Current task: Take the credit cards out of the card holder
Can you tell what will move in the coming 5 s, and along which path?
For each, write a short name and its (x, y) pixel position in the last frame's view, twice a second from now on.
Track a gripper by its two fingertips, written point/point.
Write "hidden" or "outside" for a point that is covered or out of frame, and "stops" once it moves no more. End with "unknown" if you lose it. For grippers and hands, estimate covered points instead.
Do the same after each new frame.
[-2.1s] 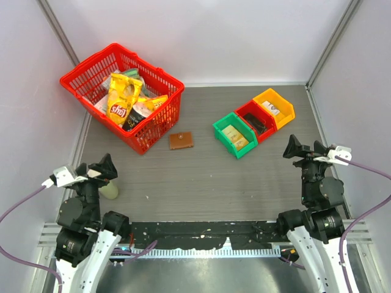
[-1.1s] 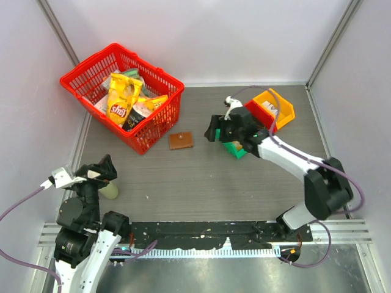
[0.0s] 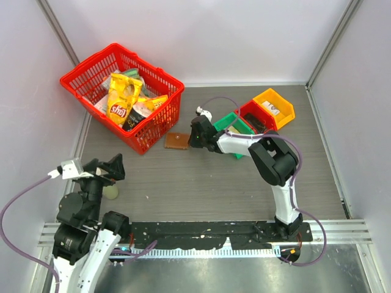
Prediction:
brown leather card holder: (177, 141) (177, 141) (177, 141) (173, 142) (177, 145) (197, 163) (204, 174) stops
robot's left gripper: (98, 158)/(120, 153) (123, 151)/(143, 149) (106, 157)/(129, 152) (109, 158)/(131, 153) (125, 159)/(146, 156) (149, 164)/(167, 161) (169, 178)/(187, 174) (182, 182)/(195, 176) (190, 171)/(199, 167) (186, 172)/(199, 167) (188, 176)/(200, 169)
robot's right gripper: (190, 143)/(190, 143) (197, 155)/(203, 156) (182, 143)/(190, 145) (180, 144)/(184, 145) (183, 144)/(183, 144) (212, 165)/(212, 165) (215, 175)/(227, 179) (215, 169)/(226, 167) (207, 186)/(214, 184) (214, 173)/(223, 172) (211, 177)/(211, 177)

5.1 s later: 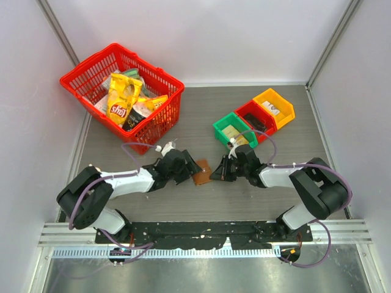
brown leather card holder: (202, 172) (204, 173) (204, 171) (205, 171) (206, 170) (206, 171) (202, 175) (197, 177) (195, 176) stops
robot's left gripper: (189, 176)/(200, 169) (191, 177)/(201, 169) (195, 181)/(204, 172) (196, 182)/(205, 172) (199, 183)/(205, 174) (200, 177)/(201, 175) (198, 180)/(198, 180) (192, 181)/(192, 181) (191, 181)/(191, 181) (189, 181)/(189, 181) (188, 178)/(188, 178)
robot's right gripper: (211, 178)/(211, 178) (212, 179)/(212, 179) (210, 173)/(210, 173) (211, 174)/(211, 175) (212, 174)/(212, 174) (213, 175)/(213, 176) (213, 169)/(220, 171) (205, 175)/(213, 175) (197, 178)/(204, 177) (197, 177)/(197, 177) (212, 177)/(212, 177)

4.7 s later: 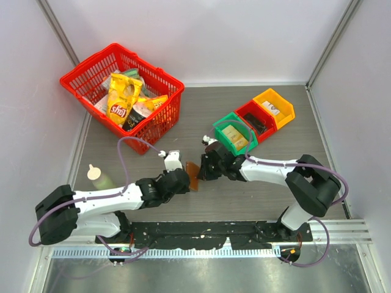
brown leather card holder: (192, 176) (192, 174) (192, 172) (193, 171) (197, 174) (201, 176) hidden hidden hidden (208, 173) (209, 174)
robot's left gripper: (188, 181)/(188, 181) (187, 179)/(187, 179) (187, 179)/(187, 179) (188, 177)/(188, 177) (186, 176)/(189, 176) (181, 176)/(202, 175) (187, 180)/(208, 184) (188, 179)/(208, 186) (185, 173)/(199, 178) (184, 163)/(195, 166) (187, 160)/(194, 162)
robot's right gripper: (200, 176)/(200, 176) (213, 180)/(215, 180) (198, 169)/(207, 169) (200, 175)/(205, 175) (203, 173)/(203, 173) (210, 178)/(211, 178) (212, 180)/(213, 180) (213, 180)/(213, 180) (213, 180)/(213, 180) (212, 183)/(213, 183) (218, 187)/(219, 187)

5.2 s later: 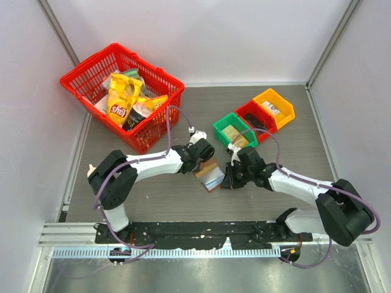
brown leather card holder: (210, 175) (212, 175) (213, 175) (214, 175) (212, 173) (202, 178) (199, 180) (199, 181) stops
robot's left gripper: (190, 164)/(193, 165) (188, 178)/(188, 178) (184, 175)/(203, 176) (193, 170)/(211, 174) (201, 164)/(202, 164) (186, 180)/(186, 180) (187, 182)/(187, 182) (186, 184)/(188, 183) (176, 186)/(187, 180) (177, 179)/(185, 176) (181, 181)/(187, 179)
robot's right gripper: (222, 186)/(222, 186) (221, 174)/(226, 173) (222, 173)/(227, 172) (213, 165)/(217, 164) (212, 164)/(215, 163) (208, 170)/(216, 170) (208, 175)/(214, 174) (209, 176)/(210, 176) (210, 176)/(210, 176) (212, 179)/(214, 179) (207, 168)/(215, 166)

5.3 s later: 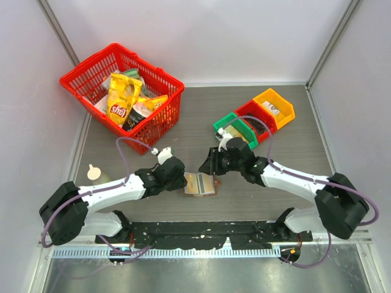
robot's left gripper: (180, 183)/(186, 181) (183, 186)/(183, 186) (183, 186)/(184, 186) (183, 186)/(183, 186) (184, 186)/(184, 186) (186, 185)/(186, 185) (185, 186)/(185, 186) stops
robot's right gripper: (200, 170)/(205, 169) (197, 185)/(201, 185) (197, 185)/(201, 185) (198, 187)/(199, 187) (200, 188)/(200, 188) (195, 184)/(202, 185) (194, 184)/(199, 185) (194, 186)/(197, 186) (193, 185)/(196, 185) (189, 184)/(190, 184) (190, 187)/(193, 186)

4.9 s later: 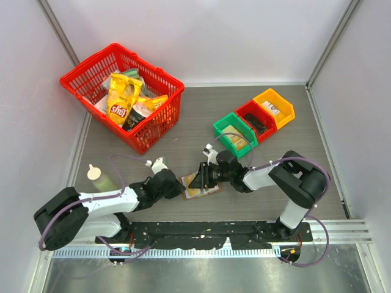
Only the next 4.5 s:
robot's left gripper: (184, 187)/(184, 187) (183, 188)/(183, 188) (171, 185)/(181, 180) (181, 183)/(189, 178) (181, 187)/(187, 183) (185, 186)/(187, 184) (187, 184)/(187, 184) stops
robot's right gripper: (189, 187)/(192, 186) (194, 183)/(196, 184) (194, 184)/(194, 184) (193, 184)/(194, 184) (193, 184)/(193, 184) (193, 184)/(193, 184) (193, 184)/(193, 184) (191, 182)/(193, 183) (195, 183)/(196, 183) (197, 182)/(198, 183)

